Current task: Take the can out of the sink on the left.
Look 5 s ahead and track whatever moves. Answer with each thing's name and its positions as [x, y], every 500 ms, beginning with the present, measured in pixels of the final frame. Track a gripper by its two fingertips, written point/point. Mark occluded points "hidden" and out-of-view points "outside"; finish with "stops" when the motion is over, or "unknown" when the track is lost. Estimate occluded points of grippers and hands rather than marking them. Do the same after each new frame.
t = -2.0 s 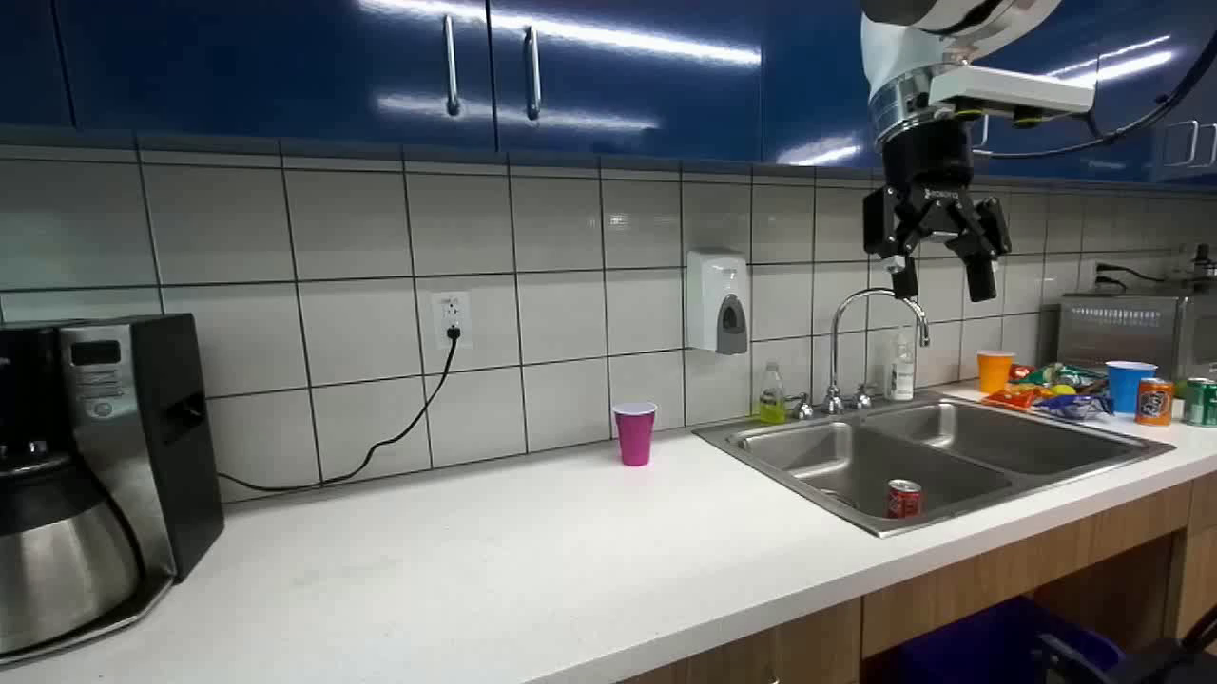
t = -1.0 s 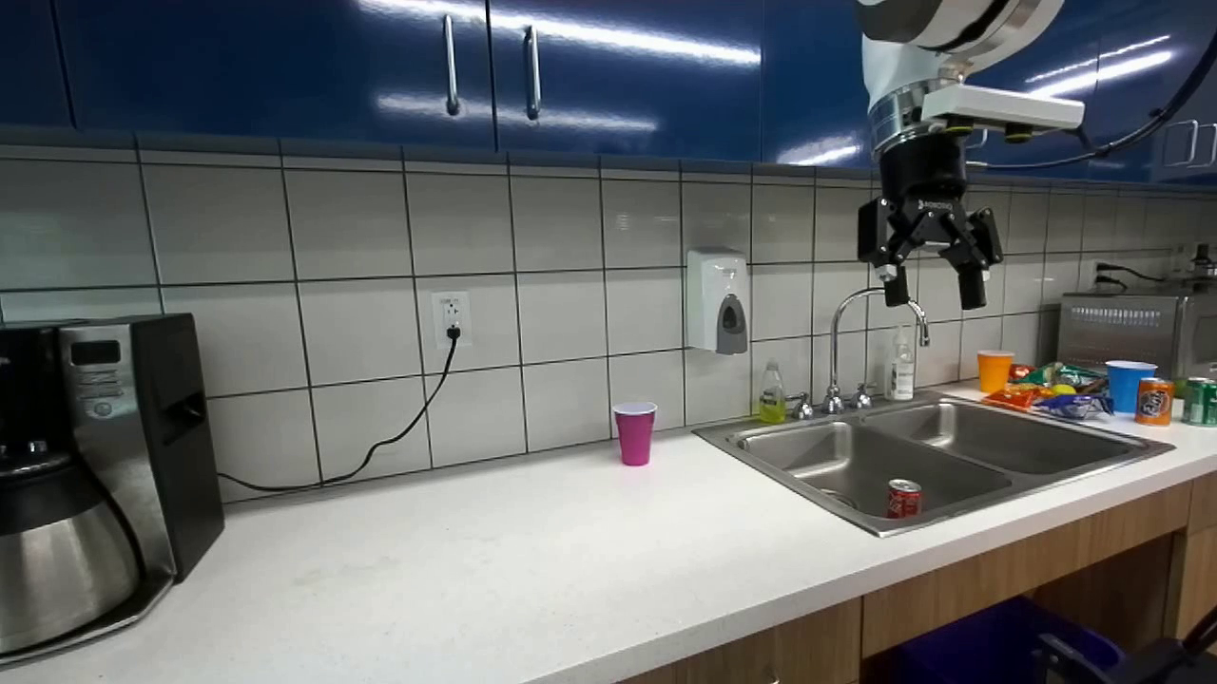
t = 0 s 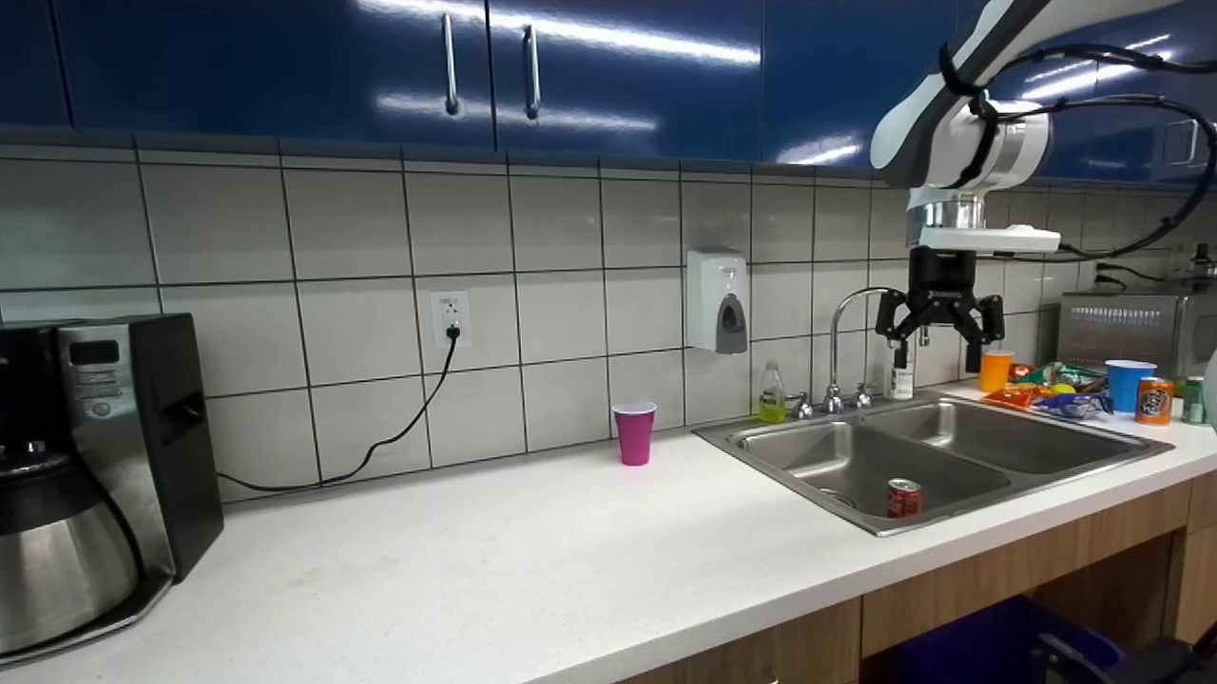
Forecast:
gripper: [970, 372]/[905, 369] [979, 392]/[917, 391] [971, 416]/[913, 416] [965, 440]/[909, 441] [951, 461]/[898, 462] [939, 478]/[887, 479] [938, 488]/[887, 489] [935, 493]/[884, 494] [931, 498]/[882, 499] [921, 501]/[887, 501] [919, 499]/[886, 499]

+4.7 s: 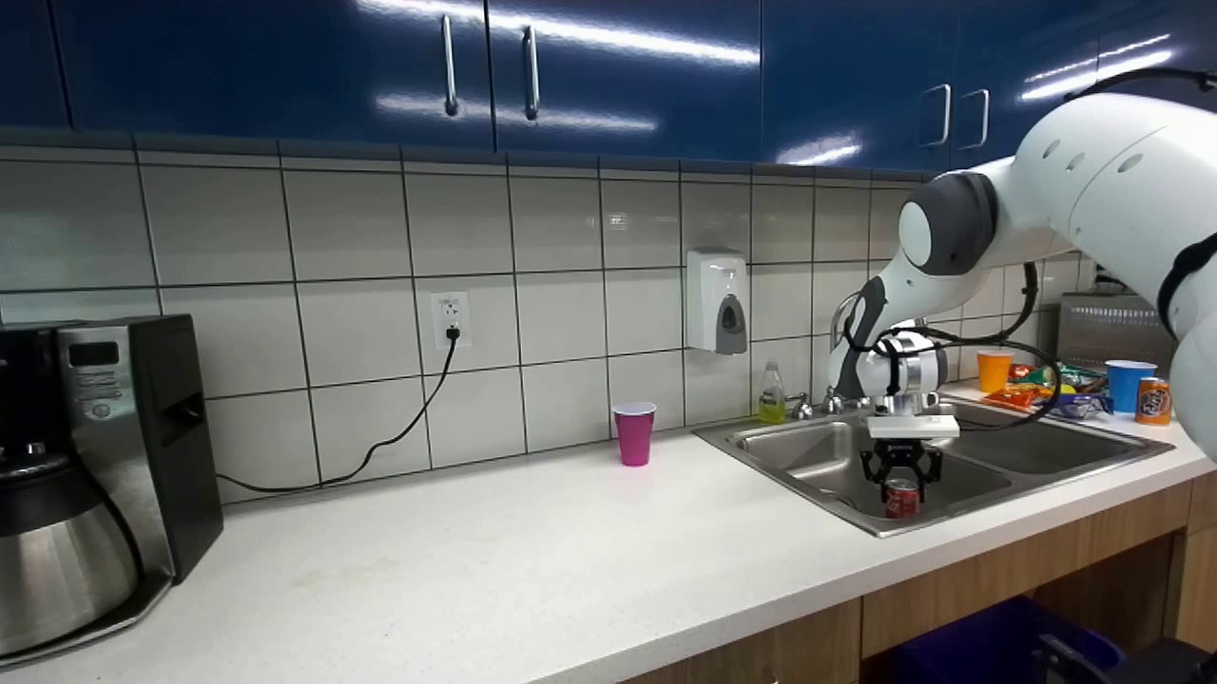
red soda can: [901, 509] [891, 479] [880, 448] [869, 426] [846, 432] [815, 455] [808, 475] [808, 483] [808, 491] stops
gripper: [920, 501]/[887, 501] [913, 486]/[881, 486] [897, 436]/[865, 436] [891, 414]/[857, 415] [868, 415]/[834, 418] [823, 440]/[790, 445] [824, 464]/[790, 469] [824, 480]/[790, 486] [829, 476]/[785, 484] [833, 454]/[783, 461] [844, 420]/[792, 425]

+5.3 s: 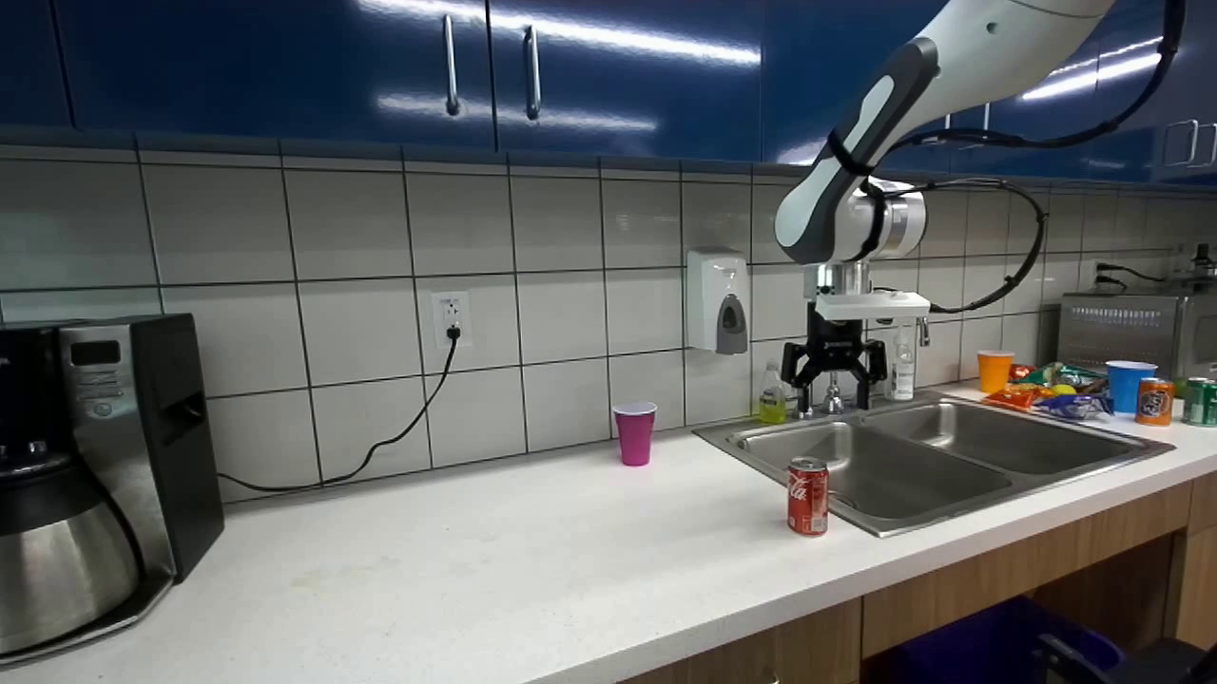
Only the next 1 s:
gripper: [859, 408]/[806, 412] [894, 399]/[838, 402] [901, 397]/[844, 399]

